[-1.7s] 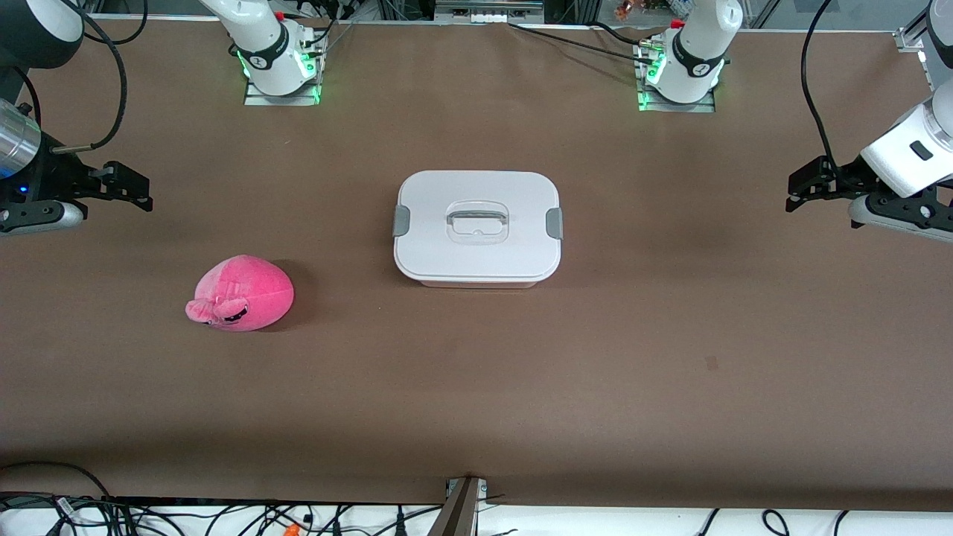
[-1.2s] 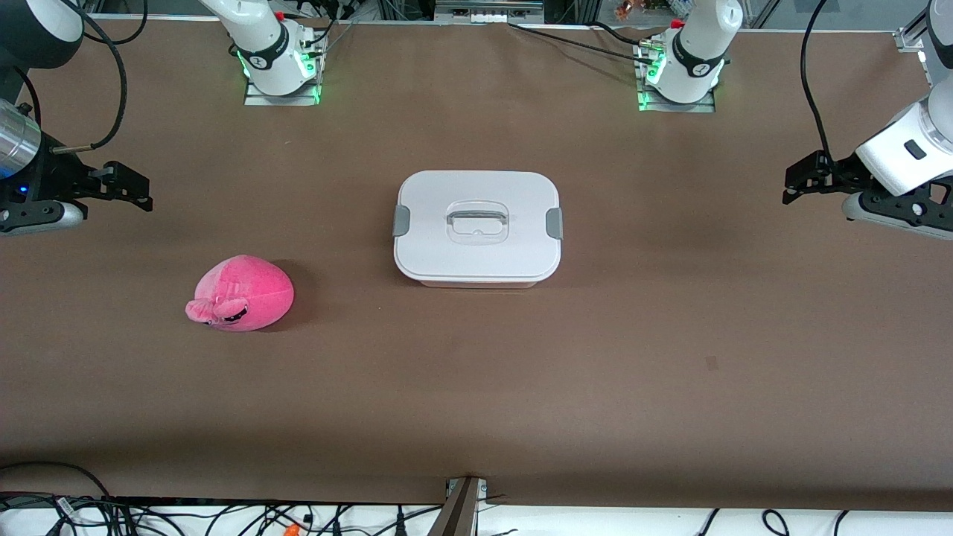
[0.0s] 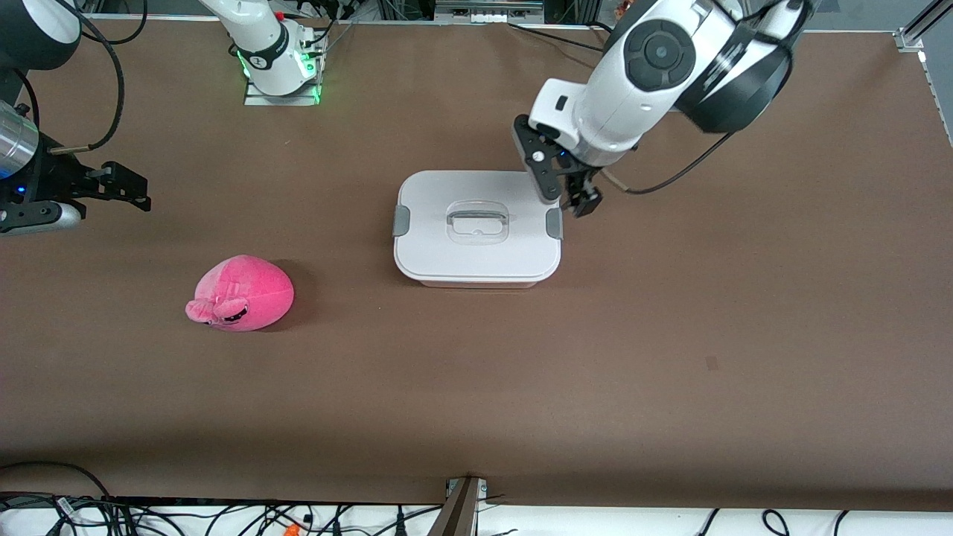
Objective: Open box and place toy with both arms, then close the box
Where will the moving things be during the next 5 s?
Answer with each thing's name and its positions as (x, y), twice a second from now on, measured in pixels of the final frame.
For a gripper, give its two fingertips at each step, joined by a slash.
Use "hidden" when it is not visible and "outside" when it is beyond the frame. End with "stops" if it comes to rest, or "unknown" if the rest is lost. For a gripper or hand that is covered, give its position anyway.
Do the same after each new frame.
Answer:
white box lid with handle: (478, 226) (478, 226) (478, 226) (478, 226) (476, 226) (513, 225) (589, 223) (673, 220) (765, 217) (778, 220) (774, 222)
robot's left gripper: (546, 158)/(566, 205) (488, 177)/(495, 218) (487, 187)/(495, 226) (484, 204)/(488, 225) (483, 216)/(483, 219) (477, 216)/(477, 219) (559, 198)/(560, 202) (696, 221)/(697, 225) (773, 216)/(775, 220) (788, 220)/(790, 224) (785, 221)/(786, 225)
robot's right gripper: (86, 213)/(146, 206) (86, 213)/(146, 206) (86, 213)/(146, 206) (86, 213)/(146, 206) (86, 213)/(146, 206) (104, 224)/(158, 218) (130, 246)/(180, 240) (171, 281)/(216, 275) (202, 295)/(241, 289) (224, 294)/(233, 292) (223, 296)/(226, 296)

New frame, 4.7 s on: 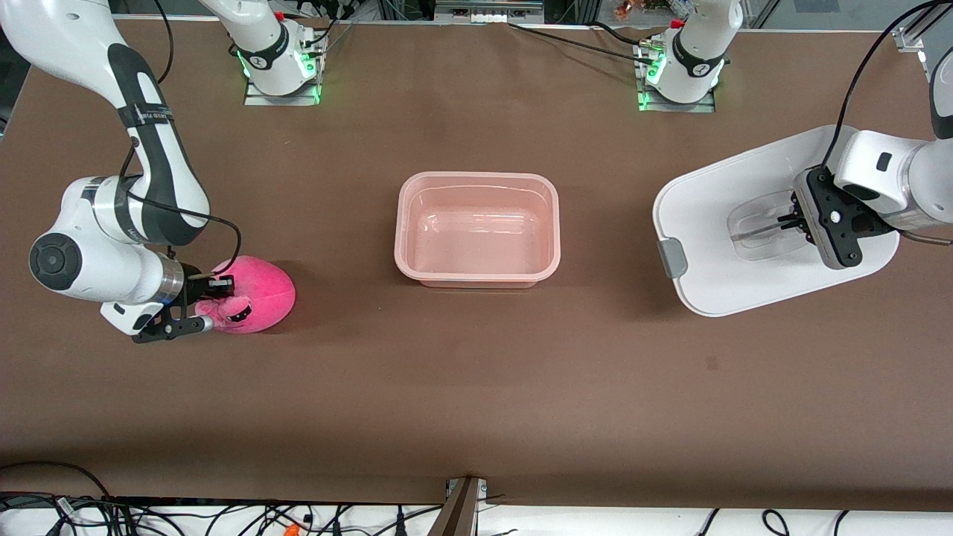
white box lid with handle: (774, 222) (774, 222) (776, 223) (777, 223) (776, 223) (776, 223) (775, 223) (774, 223) (772, 223) (717, 223) (599, 229)
pink plush toy: (246, 293) (252, 290) (313, 261) (376, 232) (415, 227) (447, 228) (460, 236) (474, 238) (485, 238) stops
robot's left gripper: (785, 221)/(787, 225) (784, 221)/(786, 225) (781, 223)/(783, 227) (789, 224)/(791, 228) (787, 224)/(789, 228) (787, 224)/(788, 228) (785, 224)/(786, 228) (785, 224)/(786, 228) (782, 224)/(784, 228) (731, 222)/(731, 226) (612, 227)/(612, 231)
robot's right gripper: (223, 295)/(228, 294) (228, 291)/(231, 290) (271, 266)/(274, 263) (375, 215)/(377, 212) (436, 182)/(437, 179) (455, 216)/(456, 213) (463, 237)/(467, 226) (481, 253)/(503, 223) (431, 275)/(466, 245) (280, 244)/(337, 222) (133, 177)/(192, 173)

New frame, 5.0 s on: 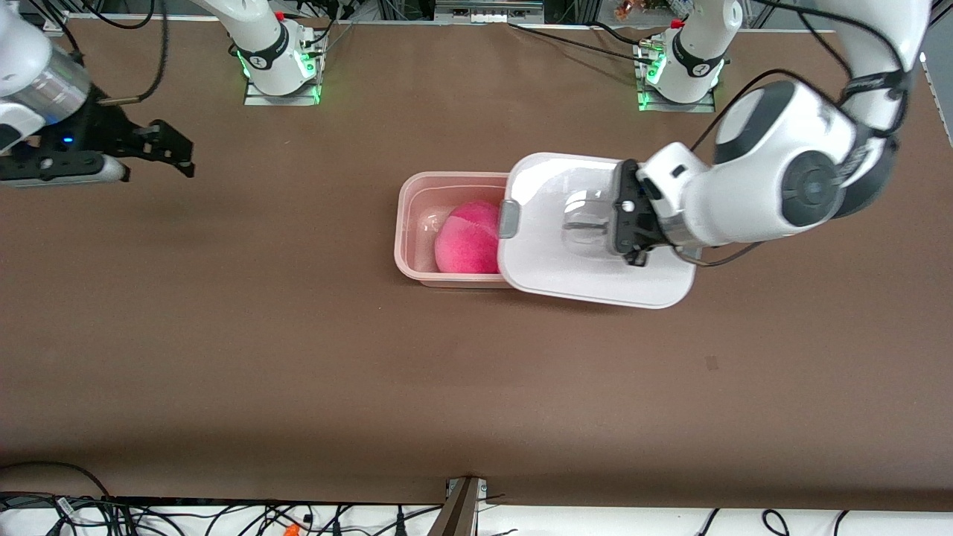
white box lid with handle: (599, 229) (558, 227) (518, 224) (478, 222) stops
robot's left gripper: (612, 227)/(612, 231) (504, 208)/(504, 212) (487, 201)/(487, 204) (485, 213)/(485, 216) (481, 213)/(481, 215) (486, 218)/(486, 221) (484, 215)/(484, 218) (485, 212)/(485, 220) (509, 200)/(513, 237) (624, 186)/(646, 233) (756, 215)/(796, 259)
robot's right gripper: (133, 177)/(192, 173) (119, 175)/(174, 176) (121, 179)/(176, 181) (105, 179)/(164, 182) stops

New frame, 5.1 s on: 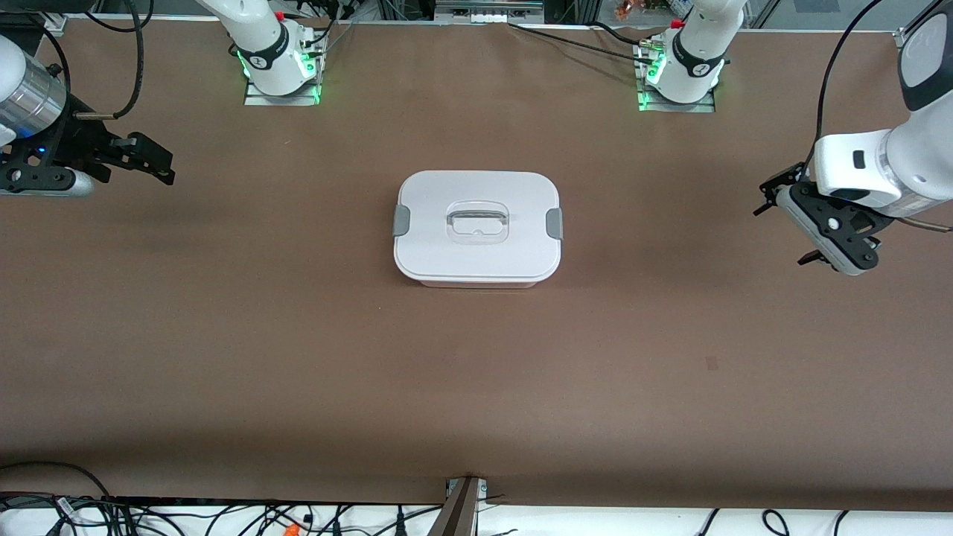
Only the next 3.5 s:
robot's left gripper: (761, 214)/(803, 259) (805, 222)/(862, 253) (788, 203)/(849, 217) stops

